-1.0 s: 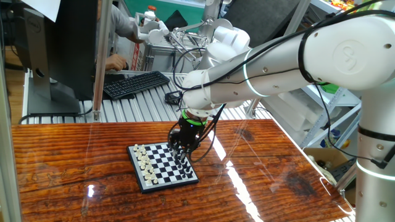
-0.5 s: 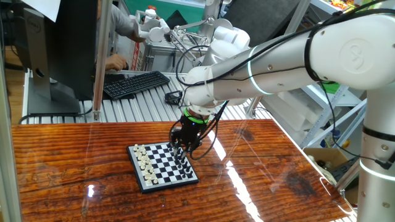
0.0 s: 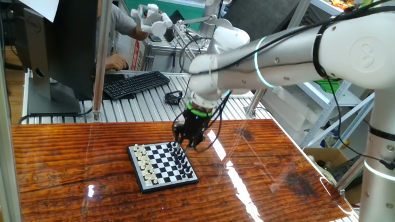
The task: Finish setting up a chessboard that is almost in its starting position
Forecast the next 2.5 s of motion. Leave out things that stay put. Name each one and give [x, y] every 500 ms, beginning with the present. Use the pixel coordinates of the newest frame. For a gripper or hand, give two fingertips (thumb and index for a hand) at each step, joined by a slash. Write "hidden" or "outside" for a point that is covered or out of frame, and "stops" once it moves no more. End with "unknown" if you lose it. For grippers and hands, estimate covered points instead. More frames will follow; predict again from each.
human hand on the left: [119, 69]/[126, 67] [119, 70]/[126, 67] [119, 70]/[126, 67] [120, 70]/[127, 67] [135, 70]/[142, 70] [146, 73]/[152, 75]
human hand on the right: [145, 14]/[153, 14] [150, 9]/[160, 8] [156, 7]/[167, 6] [162, 9]/[173, 7] [165, 9]/[176, 8] [167, 10]/[179, 9]
gripper: [178, 150]/[183, 152] [183, 143]/[188, 144] [198, 141]/[199, 141] [210, 137]/[210, 137] [215, 138]/[215, 138] [218, 138]/[218, 138]

